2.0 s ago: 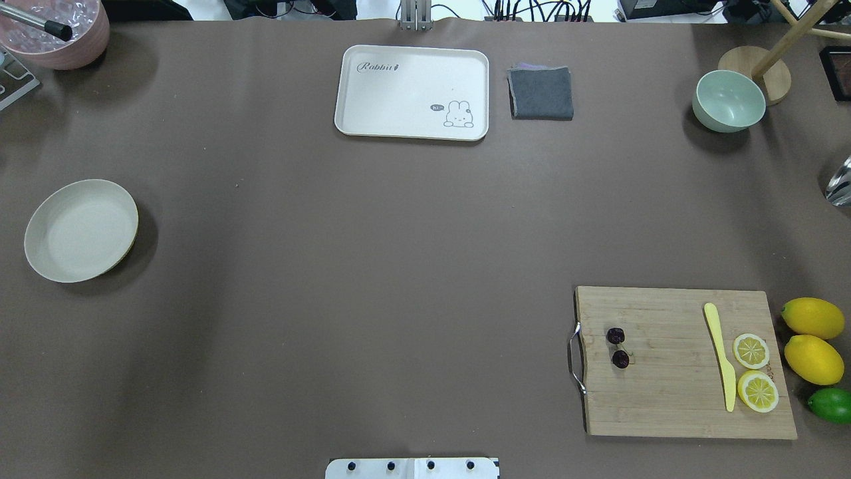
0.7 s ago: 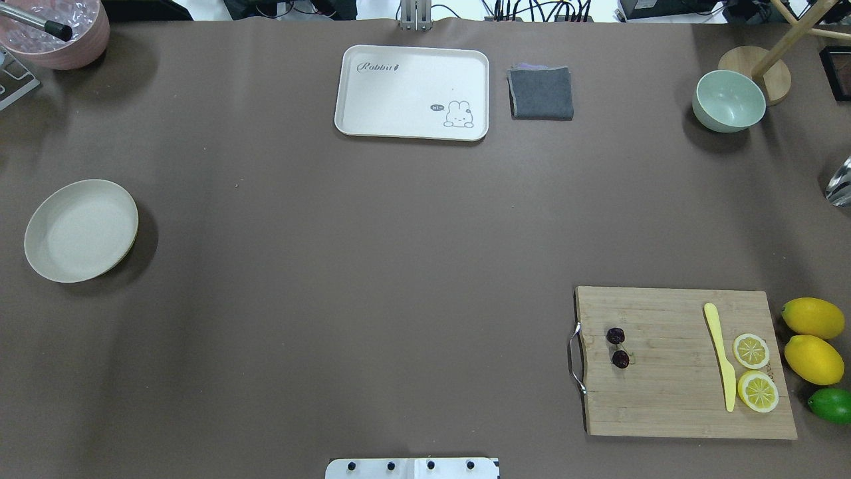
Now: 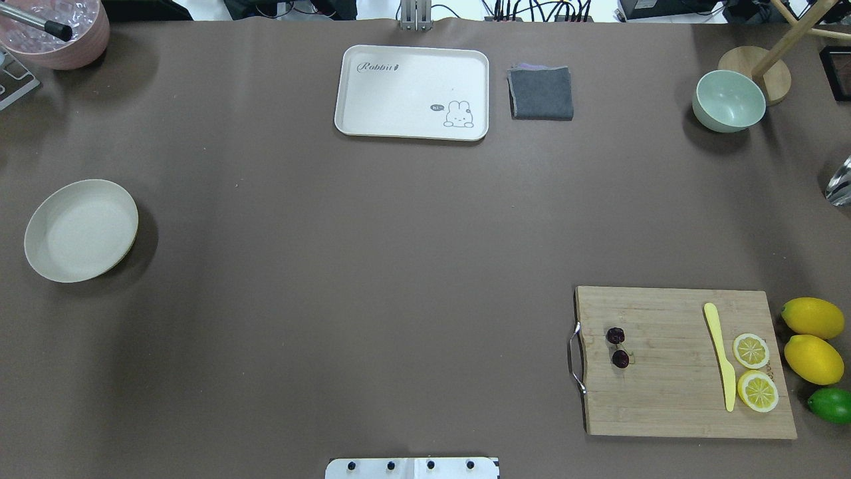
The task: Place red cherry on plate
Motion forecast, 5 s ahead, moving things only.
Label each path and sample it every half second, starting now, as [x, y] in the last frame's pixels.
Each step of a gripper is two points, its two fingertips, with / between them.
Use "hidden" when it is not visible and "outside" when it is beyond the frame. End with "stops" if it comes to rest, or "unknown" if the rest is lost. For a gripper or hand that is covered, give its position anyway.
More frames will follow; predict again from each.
round cream plate: [81, 230] [81, 230] [81, 230] [81, 230] [81, 230] [81, 230] [81, 232] [75, 248] [85, 245] [118, 220] [150, 195]
robot's left gripper: outside outside outside/[8, 208] [14, 219]/[41, 228] [12, 225]/[38, 236] [13, 225]/[37, 236] [26, 227]/[40, 234] [44, 235]/[46, 236] [48, 238]/[50, 239] [60, 238]/[61, 239] [91, 196]/[93, 196]

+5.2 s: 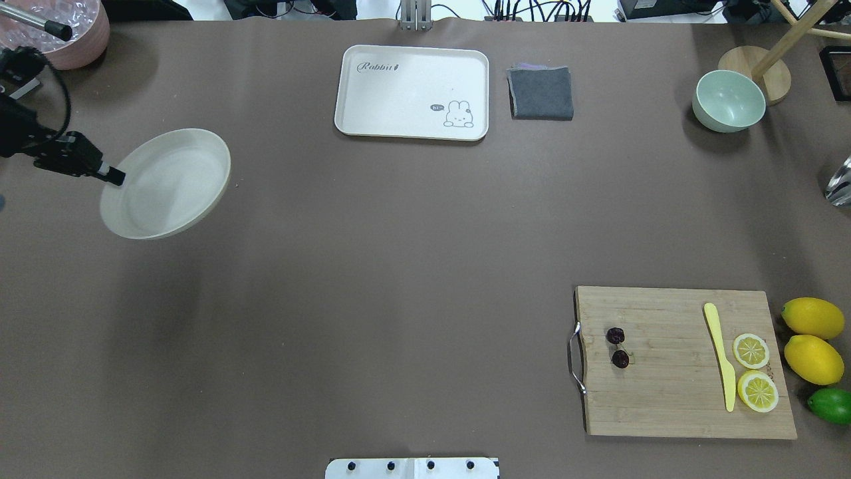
round cream plate: [165, 184] [307, 198] [386, 230] [416, 259] [421, 271] stops
robot's left gripper: [133, 181]/[134, 181] [265, 192]/[266, 192] [341, 223]/[343, 223] [370, 257]/[372, 257] [368, 260]/[371, 260] [364, 256]/[368, 257] [346, 246]/[369, 249] [201, 198]/[239, 201] outside/[25, 206] outside outside

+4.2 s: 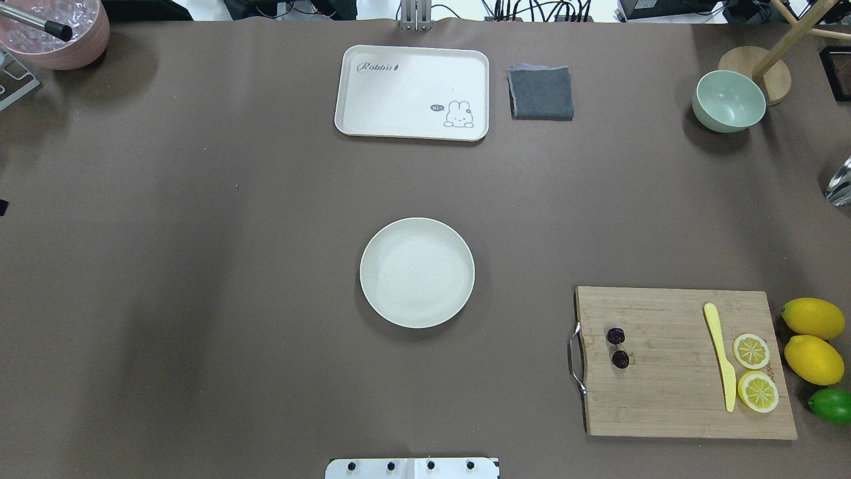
robot's right gripper: outside outside [777, 139]/[838, 125] [684, 208]/[748, 195] [657, 277]/[721, 268] [643, 317]/[701, 312] [613, 322]/[669, 319] [595, 335]/[649, 332] [592, 342]/[642, 339] [595, 346]/[635, 344] [605, 346]/[621, 346]

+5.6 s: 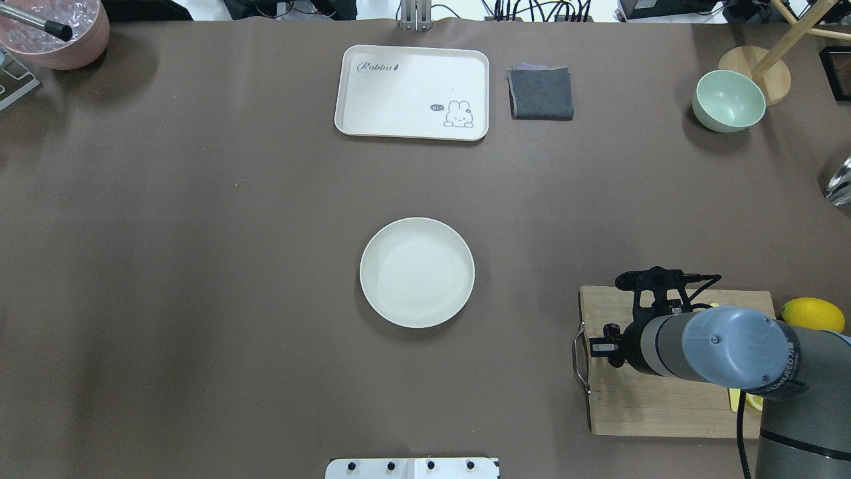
pair of dark red cherries: [614, 345] [634, 319] [672, 254] [574, 182] [470, 202] [433, 237] [424, 239] [425, 250] [425, 260] [425, 271] [425, 271]
robot's right gripper: [606, 341]/[615, 341] [643, 302]/[649, 302] [663, 226]/[670, 226] [570, 181]/[578, 181] [466, 209]/[472, 209] [431, 240]/[436, 240] [424, 241]/[429, 241] [422, 249]/[428, 249] [413, 263]/[433, 264] [396, 272]/[441, 273] [443, 261]/[500, 261]

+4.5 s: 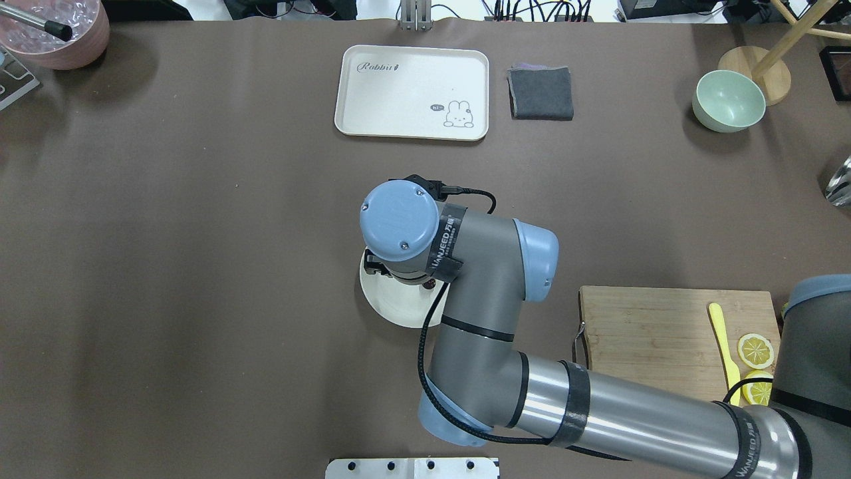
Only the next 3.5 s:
robot's right gripper: [396, 272]/[443, 274] [446, 259]/[503, 259] [577, 193]/[638, 186] [753, 150]/[813, 133] outside outside outside outside

